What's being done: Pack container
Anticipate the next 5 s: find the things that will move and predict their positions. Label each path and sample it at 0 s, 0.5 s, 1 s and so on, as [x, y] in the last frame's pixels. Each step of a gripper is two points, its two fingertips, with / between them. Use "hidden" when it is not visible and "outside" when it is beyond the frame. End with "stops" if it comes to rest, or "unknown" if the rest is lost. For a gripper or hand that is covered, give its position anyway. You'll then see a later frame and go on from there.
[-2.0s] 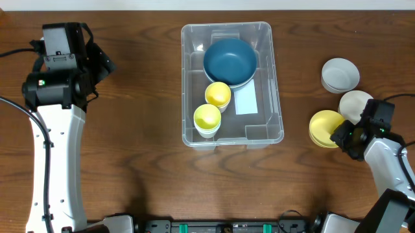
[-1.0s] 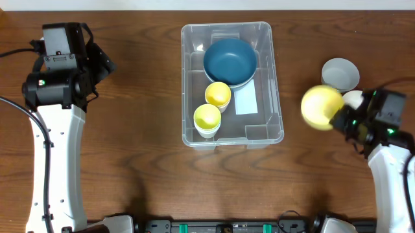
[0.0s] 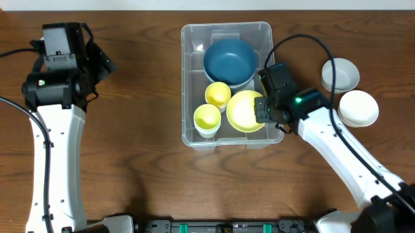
yellow bowl: [246, 111] [242, 120] stops
white bowl: [358, 109] [358, 109] [358, 109] [358, 109] [358, 109] [355, 113] [356, 107] [298, 101] [248, 106] [244, 117] [244, 119]
robot's right gripper: [267, 108]/[267, 108] [258, 108]/[268, 107] [333, 97]/[348, 102] [392, 109]/[407, 127] [366, 120]/[376, 136] [362, 126]/[364, 128] [364, 125]/[364, 125] [314, 84]/[314, 84] [262, 103]/[262, 103] [254, 106]/[268, 104] [295, 75]/[314, 78]

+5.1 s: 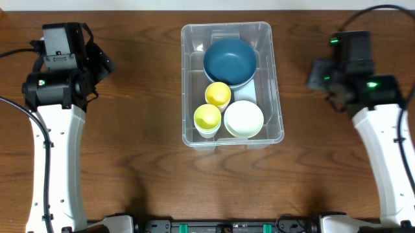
light grey bowl: hidden [340, 76] [339, 76] [337, 78] [311, 81] [252, 84] [237, 101] [241, 110] [243, 117] stops
robot's right gripper: [317, 71]/[336, 76] [361, 71]/[380, 86] [339, 82]/[354, 94] [344, 91]/[344, 91] [359, 66]/[359, 66] [272, 77]/[272, 77] [256, 99]/[256, 99] [263, 106]/[263, 106] [256, 106]/[271, 103] [278, 76]/[314, 79] [300, 70]/[338, 77]

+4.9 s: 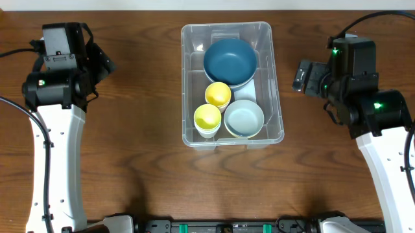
robot's left gripper: [67, 86]/[97, 62] [67, 86]/[97, 62] [67, 86]/[97, 62] [67, 86]/[97, 62] [67, 86]/[97, 62] [67, 86]/[97, 62] [67, 86]/[97, 62] [67, 86]/[97, 62] [67, 86]/[97, 62] [67, 86]/[97, 62] [48, 105]/[82, 75]
robot's right gripper: [300, 70]/[338, 77] [300, 70]/[338, 77] [310, 50]/[352, 57] [366, 98]/outside [338, 121]/[384, 124] [313, 123]/[352, 123] [304, 129]/[340, 127] stops

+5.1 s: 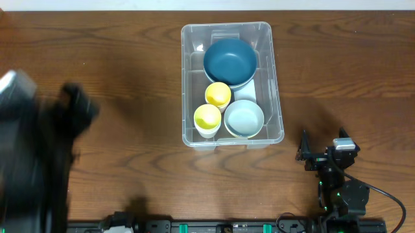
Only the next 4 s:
robot's left gripper: [38, 127]/[73, 96] outside [69, 229]/[99, 206] [79, 150]/[105, 133] [100, 134]/[130, 125] [101, 135]/[134, 129] stops

